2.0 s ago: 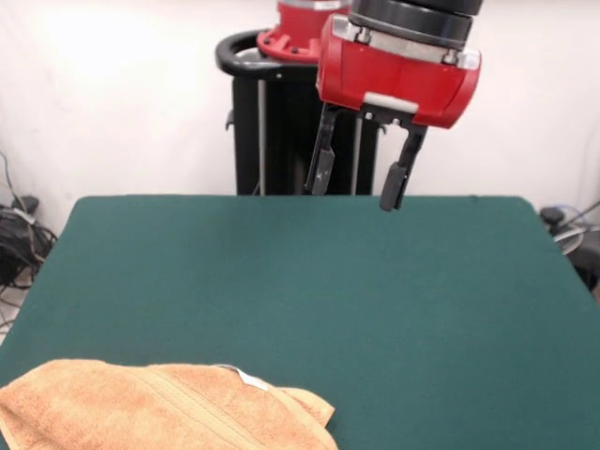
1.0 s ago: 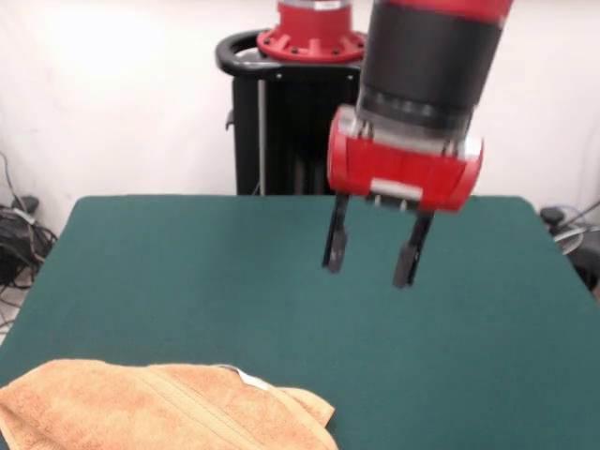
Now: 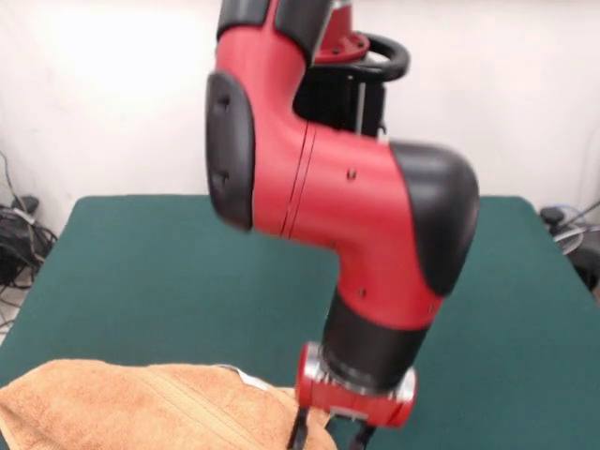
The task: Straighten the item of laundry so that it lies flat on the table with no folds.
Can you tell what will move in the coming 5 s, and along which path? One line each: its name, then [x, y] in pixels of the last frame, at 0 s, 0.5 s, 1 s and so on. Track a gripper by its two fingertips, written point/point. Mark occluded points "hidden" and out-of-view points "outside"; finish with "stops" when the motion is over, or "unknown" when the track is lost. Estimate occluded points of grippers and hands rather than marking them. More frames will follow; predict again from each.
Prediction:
gripper: outside outside outside outside outside outside [299, 408]/[299, 408] [325, 320]/[325, 320] [336, 327]/[283, 312] [297, 425]/[243, 408] outside

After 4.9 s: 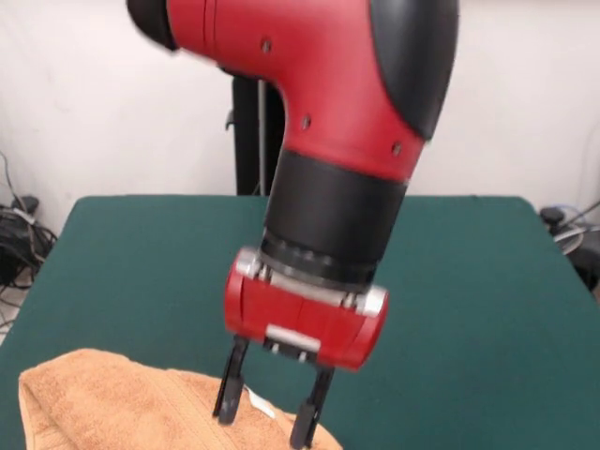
gripper: outside/[237, 439] outside outside/[238, 436] [309, 400]/[266, 387] [325, 393]/[282, 381] [364, 428]/[324, 418] outside outside outside outside [400, 442]/[362, 433]

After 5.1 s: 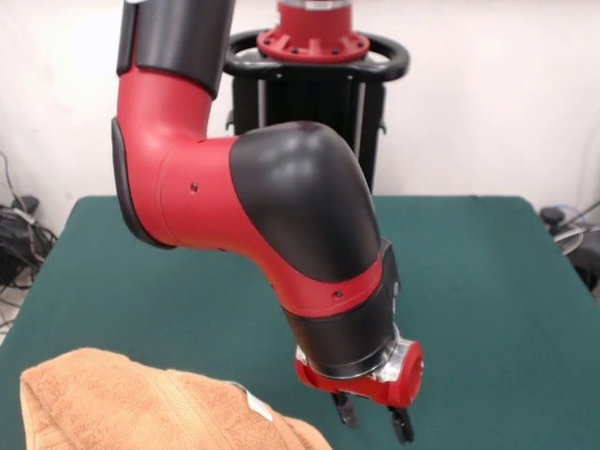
gripper: [401, 438]/[362, 429] [401, 438]/[362, 429] [416, 428]/[376, 419] [411, 415]/[370, 406] [374, 405]/[333, 394] [360, 400]/[320, 388] [357, 401]/[317, 390] [350, 417]/[311, 405] [284, 405]/[248, 391] [216, 394]/[185, 378] [219, 398]/[188, 383]

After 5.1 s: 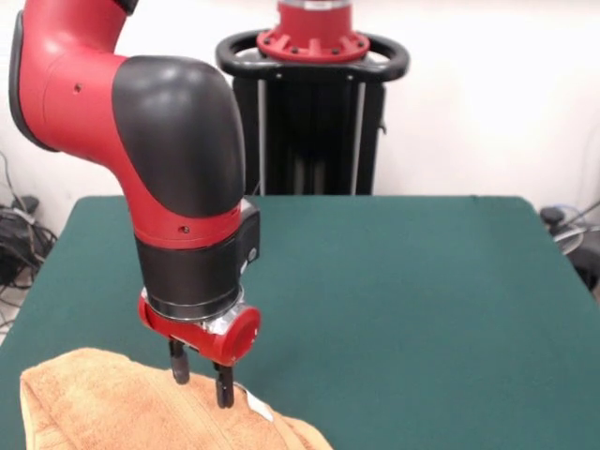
gripper: [220, 400]/[189, 384] [222, 420]/[191, 404] [232, 448]/[200, 434] outside outside outside outside outside outside outside outside

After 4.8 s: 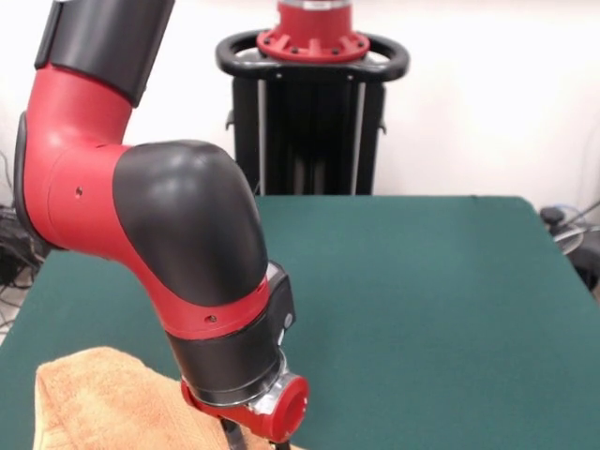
gripper: outside outside outside outside outside outside outside [354, 343]/[354, 343] [386, 254]/[386, 254] [354, 255]/[314, 247] [279, 303]/[246, 291]

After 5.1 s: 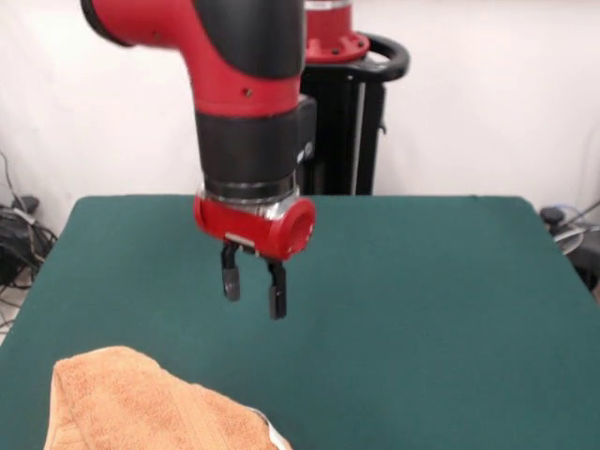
gripper: [275, 308]/[242, 296] [271, 330]/[241, 318] [233, 332]/[206, 320] [206, 328]/[181, 317] [211, 328]/[185, 317] [172, 319]/[148, 309] [131, 306]/[111, 296] [151, 315]/[130, 305] [171, 325]/[150, 316] [179, 324]/[158, 315] [182, 292]/[158, 284]

